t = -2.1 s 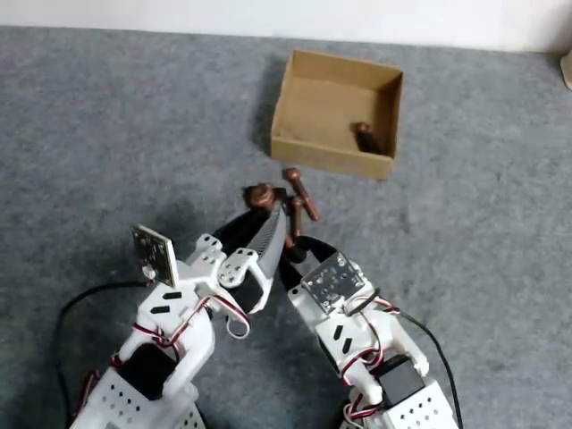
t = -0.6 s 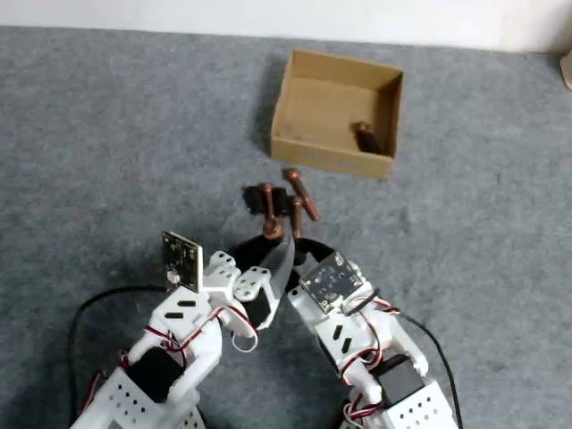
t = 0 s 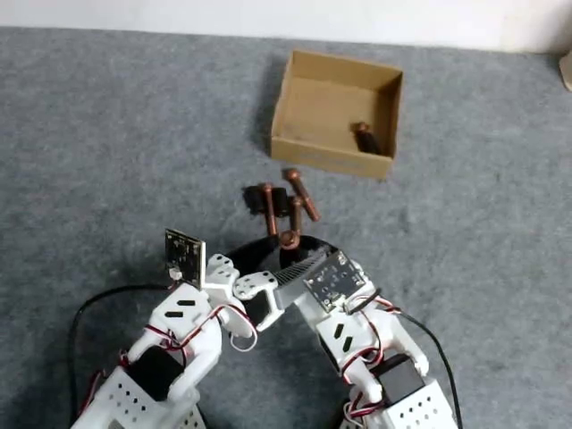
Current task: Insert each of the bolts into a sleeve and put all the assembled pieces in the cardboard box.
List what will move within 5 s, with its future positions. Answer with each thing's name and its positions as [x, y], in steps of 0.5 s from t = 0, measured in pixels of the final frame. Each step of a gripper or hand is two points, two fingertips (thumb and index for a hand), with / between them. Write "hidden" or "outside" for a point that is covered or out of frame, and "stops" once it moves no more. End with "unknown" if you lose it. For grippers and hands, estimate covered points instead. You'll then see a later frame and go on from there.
copper bolt: [296, 252] [301, 249] [304, 240] [337, 204] [351, 138] [355, 127] hidden hidden hidden [371, 139] [371, 139]
black sleeve: [293, 255] [300, 251] [304, 242] [336, 205] [348, 135] [351, 112] hidden hidden hidden [372, 141] [372, 141]
left gripper: [281, 236]/[327, 249] [242, 212]/[264, 210] [208, 206]/[213, 210] [199, 200]/[203, 202] stops
right gripper: [282, 250]/[300, 236] [285, 247]/[304, 233] [289, 238]/[309, 225] [323, 202]/[343, 193] [342, 137]/[359, 130] [348, 122]/[364, 117] [347, 129]/[372, 122] [334, 156]/[362, 146] [312, 192]/[337, 180] [291, 228]/[313, 215] [287, 245]/[310, 230]
hand on the right: outside outside outside outside [424, 423]/[449, 390] [420, 425]/[455, 400] outside outside outside outside outside

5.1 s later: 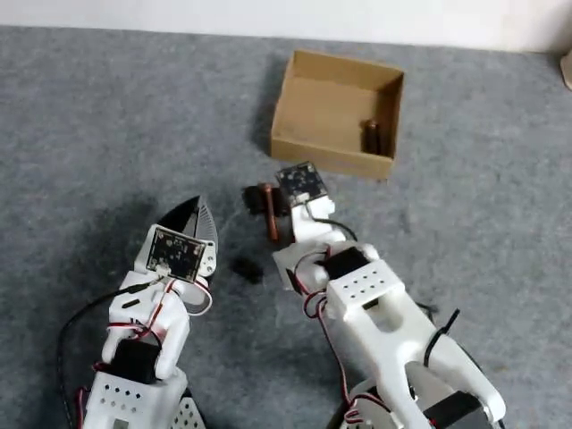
black sleeve: [247, 270] [247, 270] hidden hidden [261, 268] [316, 262] [327, 259] [328, 263] stops
left gripper: [199, 196]/[203, 198] [166, 192]/[170, 196] [153, 192]/[156, 194] [150, 192]/[156, 196] [163, 194]/[172, 201] [212, 203]/[220, 206] [257, 204]/[276, 209] [266, 212]/[296, 215] [278, 219]/[304, 220] [286, 224]/[303, 224] [286, 226]/[298, 227]
right gripper: [286, 248]/[309, 232] [241, 277]/[260, 258] [238, 276]/[253, 262] [239, 275]/[253, 264] [255, 275]/[269, 263] [309, 271]/[325, 259] [320, 270]/[336, 257] stops

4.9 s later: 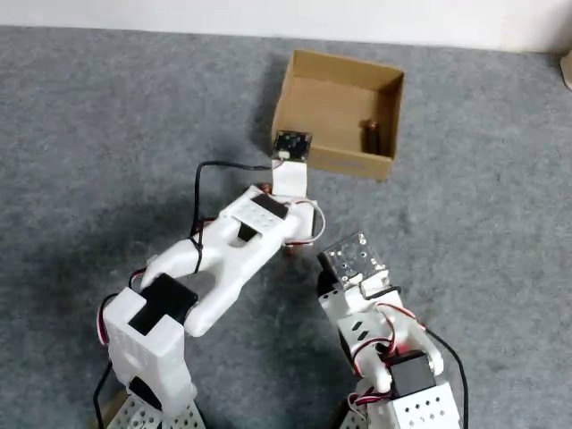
copper bolt: [293, 227] hidden [281, 215] [278, 212] [274, 207] [281, 215] [273, 209] [275, 210] [272, 204] [267, 203] [261, 203]
black sleeve: [328, 265] [328, 265] [327, 262] [318, 254] [306, 242] [305, 245] [294, 246] [294, 245] [285, 255] [282, 259] [281, 256]
left gripper: [288, 224]/[299, 224] [280, 234]/[291, 236] [277, 221]/[291, 223] [272, 211]/[287, 210] [266, 201]/[280, 197] [271, 209]/[287, 204] [264, 205]/[278, 200] [266, 206]/[279, 200] [262, 198]/[276, 194] [258, 198]/[272, 194] [252, 199]/[266, 197]
right gripper: [320, 274]/[336, 262] [320, 274]/[336, 262] [319, 272]/[335, 259] [310, 262]/[327, 250] [296, 249]/[314, 237] [293, 252]/[313, 240] [282, 253]/[302, 240] [281, 252]/[301, 237] [275, 260]/[293, 247] stops

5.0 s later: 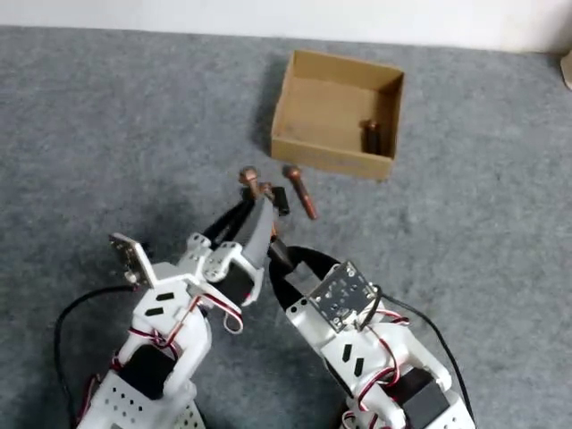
copper bolt: [261, 203] [261, 205] [256, 197] [262, 200] [267, 204] [268, 212] [281, 221] [285, 220] [295, 230] [305, 240] [314, 237]
black sleeve: [281, 256] [293, 243] [288, 248] [289, 248] [291, 248] [293, 249] [299, 247] [299, 241] [302, 240] [305, 240] [314, 234]
left gripper: [252, 199]/[266, 197] [252, 198]/[266, 196] [248, 189]/[261, 186] [253, 196]/[267, 192] [257, 203]/[271, 197] [260, 209]/[274, 203] [269, 216]/[290, 214] [253, 208]/[292, 209] [239, 210]/[277, 214] [225, 213]/[261, 219] [221, 204]/[230, 208]
right gripper: [271, 260]/[290, 247] [284, 249]/[303, 236] [279, 253]/[298, 240] [280, 253]/[299, 240] [281, 253]/[300, 241] [285, 254]/[302, 240] [287, 250]/[303, 233] [287, 247]/[306, 231] [290, 244]/[310, 231] [294, 242]/[314, 231] [303, 238]/[322, 225]

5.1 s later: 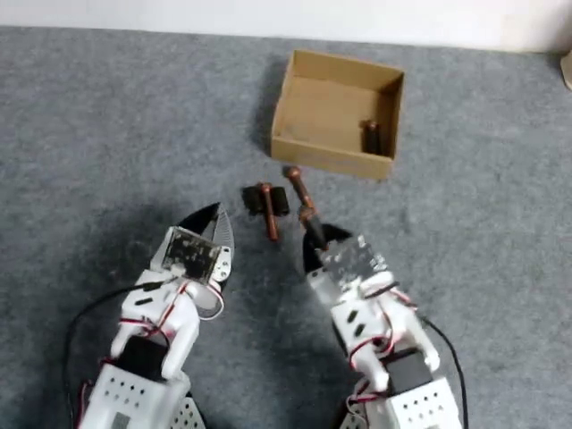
copper bolt: [316, 236] [361, 130] [353, 135] [346, 139] [342, 140] stops
black sleeve: [316, 232] [361, 127] [353, 132] [345, 137] [342, 139] stops
left gripper: [220, 202]/[223, 206] [223, 198]/[232, 201] [216, 203]/[226, 206] [211, 207]/[221, 210] [210, 207]/[220, 210] [210, 207]/[220, 210] [196, 206]/[206, 209] [181, 206]/[192, 207] stops
right gripper: [305, 237]/[324, 224] [351, 136]/[369, 125] [349, 135]/[371, 124] [347, 131]/[374, 120] [349, 118]/[378, 105] [350, 105]/[382, 89] [305, 166]/[332, 150] [259, 226]/[282, 210] [261, 211]/[287, 195] [271, 207]/[297, 193] [274, 204]/[300, 192]

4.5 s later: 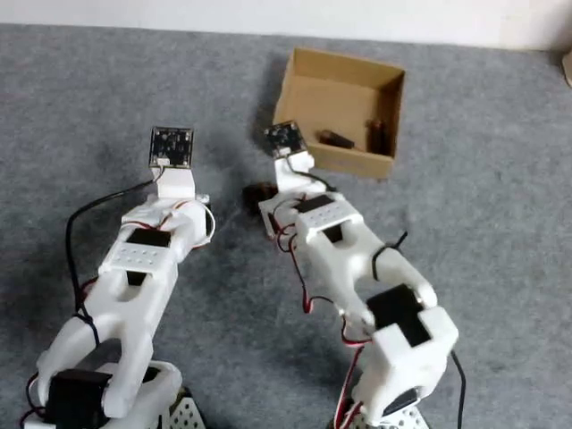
copper bolt: [270, 212] [267, 212] [265, 212] [264, 212] [264, 212] [264, 213] hidden hidden [256, 214] stops
black sleeve: [254, 200] [252, 201] [250, 201] [249, 201] [249, 201] [249, 201] [246, 202] [242, 204] [241, 204] [240, 205] hidden
left gripper: [181, 206]/[192, 207] [181, 206]/[192, 207] [181, 206]/[192, 207] [181, 206]/[192, 207] [181, 206]/[192, 207] [181, 206]/[192, 207] [181, 206]/[192, 207] [181, 206]/[192, 207] [181, 206]/[192, 207] [181, 206]/[192, 207] [201, 204]/[212, 206]
right gripper: [271, 207]/[297, 193] [274, 204]/[300, 192] [277, 200]/[303, 192] [277, 204]/[303, 193] [275, 213]/[299, 197] [263, 209]/[285, 194] [260, 212]/[281, 196] [256, 214]/[276, 199] [258, 215]/[276, 201] [261, 213]/[277, 201] [289, 217]/[305, 206]

